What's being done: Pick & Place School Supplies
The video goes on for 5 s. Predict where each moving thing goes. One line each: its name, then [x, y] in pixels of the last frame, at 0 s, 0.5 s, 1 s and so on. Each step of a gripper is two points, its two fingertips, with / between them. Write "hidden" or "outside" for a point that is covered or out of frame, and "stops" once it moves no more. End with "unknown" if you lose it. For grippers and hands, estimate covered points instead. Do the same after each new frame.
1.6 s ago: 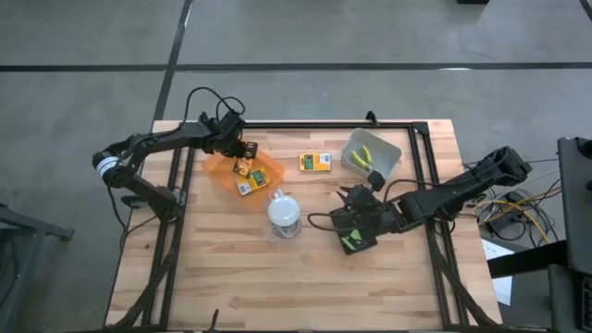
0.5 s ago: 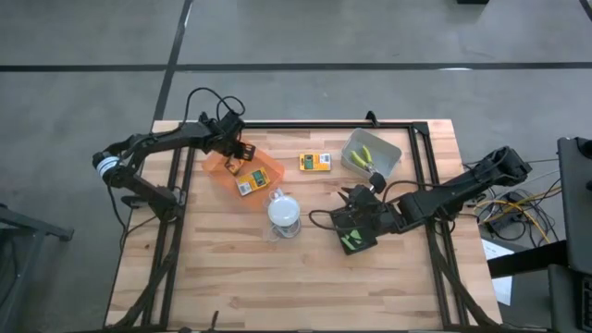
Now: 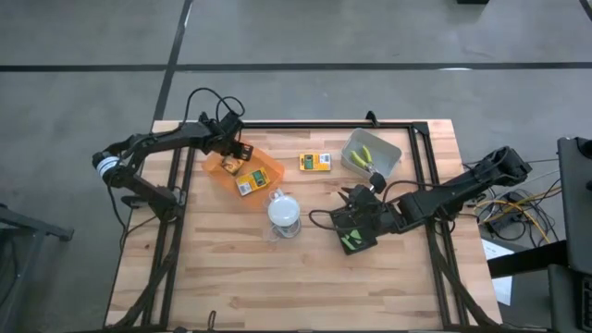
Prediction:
robot's left gripper: [229, 148]/[238, 151] [234, 147]/[243, 150] [267, 130]/[273, 131] [274, 116]/[278, 119] [296, 132]/[301, 130] [299, 147]/[305, 144] [296, 150]/[301, 149] [301, 147]/[307, 146] [302, 149]/[307, 148] [301, 148]/[306, 148] [294, 139]/[302, 140]
robot's right gripper: [339, 192]/[341, 189] [339, 192]/[341, 189] [338, 186]/[341, 184] [333, 163]/[336, 162] [340, 141]/[343, 140] [336, 134]/[339, 132] stops

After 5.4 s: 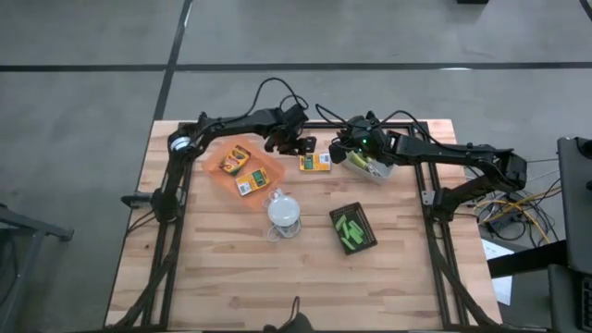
yellow crayon box with barcode: [314, 162] [314, 162] [315, 162] [317, 163] [318, 163] [319, 157] [292, 139] [265, 120] [249, 153] [249, 176] [250, 179]
robot's left gripper: [295, 154]/[303, 154] [296, 158]/[304, 158] [298, 161]/[306, 161] [301, 159]/[305, 159] [303, 160]/[304, 160] [306, 151]/[306, 151] [295, 129]/[295, 129] [261, 118]/[261, 118] [235, 143]/[236, 143] [242, 168]/[242, 168] [240, 171]/[240, 171]

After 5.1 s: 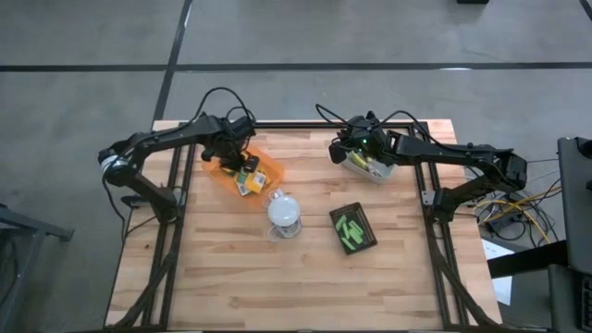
robot's left gripper: [238, 170]/[238, 170] [233, 172]/[235, 172] [233, 172]/[237, 172] [250, 142]/[257, 145] [287, 113]/[291, 119] [289, 132]/[291, 140] [263, 158]/[263, 167] [239, 180]/[236, 191] [234, 174]/[234, 183] stops

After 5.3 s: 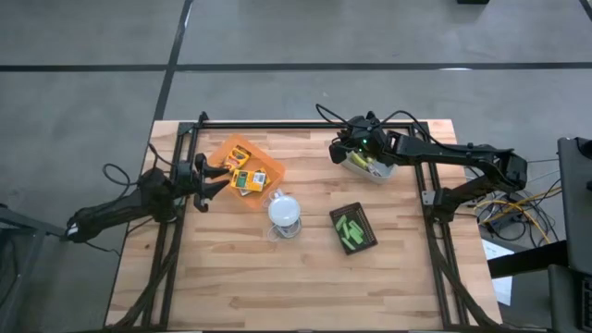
robot's right gripper: [337, 134]/[339, 132] [335, 138]/[338, 136] [359, 136]/[362, 134] [374, 157]/[376, 154] [385, 168]/[386, 165] [385, 178]/[385, 175] [381, 195]/[381, 192] [377, 203]/[376, 199] [375, 201]/[374, 198] [371, 203]/[371, 200] [371, 204]/[370, 200]

